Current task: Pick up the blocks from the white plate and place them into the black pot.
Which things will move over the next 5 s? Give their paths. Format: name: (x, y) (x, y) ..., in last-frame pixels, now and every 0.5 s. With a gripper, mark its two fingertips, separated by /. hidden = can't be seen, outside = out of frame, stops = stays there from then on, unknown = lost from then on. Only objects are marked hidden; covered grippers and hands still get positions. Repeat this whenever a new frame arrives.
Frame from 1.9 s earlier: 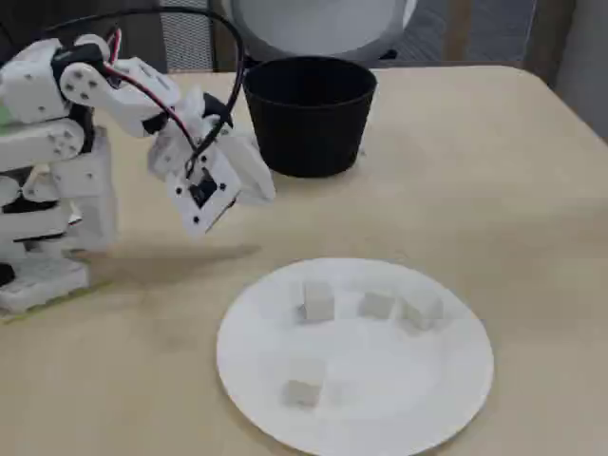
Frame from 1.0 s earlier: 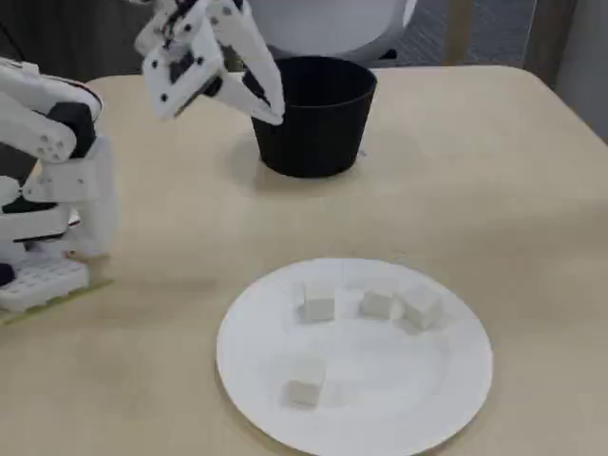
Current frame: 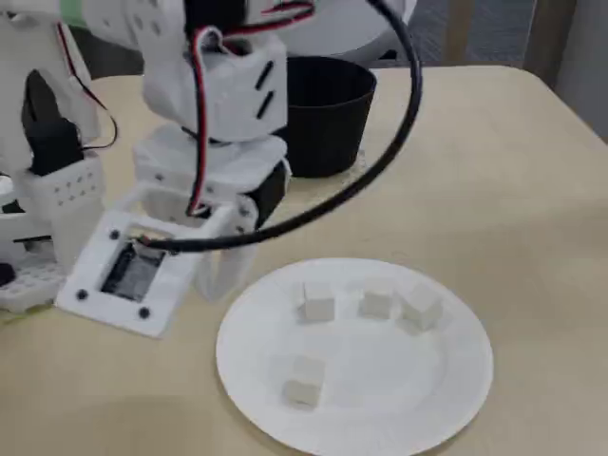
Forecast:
white cube block: (305, 382) (305, 382) (305, 382) (306, 381) (314, 374) (337, 341) hidden hidden hidden hidden hidden
gripper: (214, 300)/(214, 300) (271, 319)/(339, 329) (255, 342)/(355, 372) (260, 373)/(357, 395) (280, 380)/(306, 386) (323, 359)/(347, 362) (384, 92)/(402, 78) (292, 64)/(302, 50) (317, 76)/(343, 38) (322, 123)/(322, 123) (337, 220)/(337, 220)

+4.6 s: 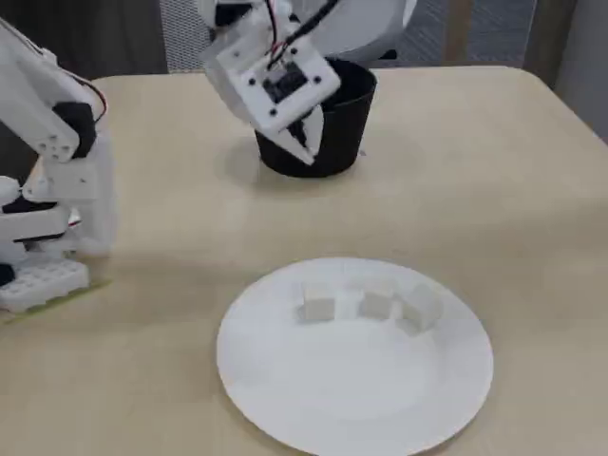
white cube block: (422, 308) (422, 308) (422, 308) (422, 308) (421, 308) (431, 286) (418, 162) (369, 34) hidden hidden hidden
gripper: (315, 157)/(315, 157) (342, 233)/(342, 233) (385, 273)/(413, 254) (401, 307)/(449, 277) (404, 319)/(441, 294) (406, 325)/(425, 313) (435, 148)/(453, 131) (323, 35)/(333, 20) (319, 78)/(329, 64) (336, 86)/(338, 83) (361, 236)/(361, 236)

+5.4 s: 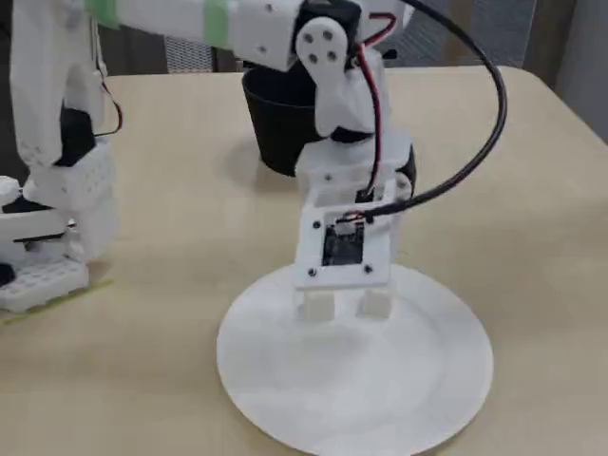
white cube block: (378, 299) (378, 299) (378, 299) (383, 272) (409, 135) (425, 53) hidden hidden hidden hidden hidden
gripper: (372, 284)/(372, 284) (355, 257)/(413, 256) (345, 283)/(410, 292) (356, 303)/(392, 308) (425, 251)/(447, 245) (364, 16)/outside (302, 75)/(308, 60) (308, 79)/(329, 24) (333, 132)/(333, 132) (296, 238)/(296, 238) (316, 261)/(316, 261)

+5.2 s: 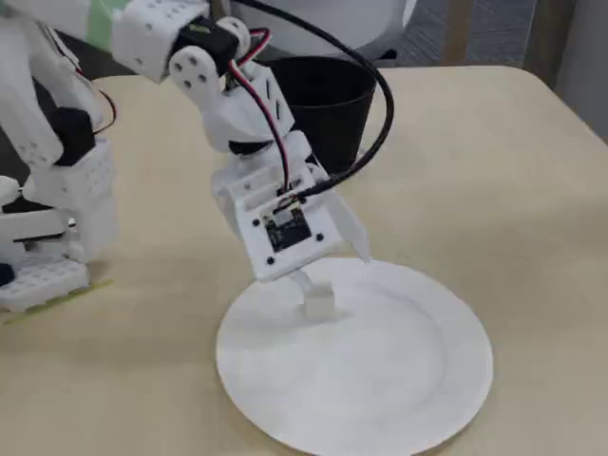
gripper: (314, 288)/(360, 267) (292, 303)/(352, 281) (300, 308)/(324, 299) (376, 247)/(394, 230) (381, 12)/outside (304, 35)/(309, 17) (319, 77)/(328, 57) (314, 87)/(324, 67) (333, 133)/(333, 133) (278, 175)/(278, 175) (263, 207)/(263, 206)

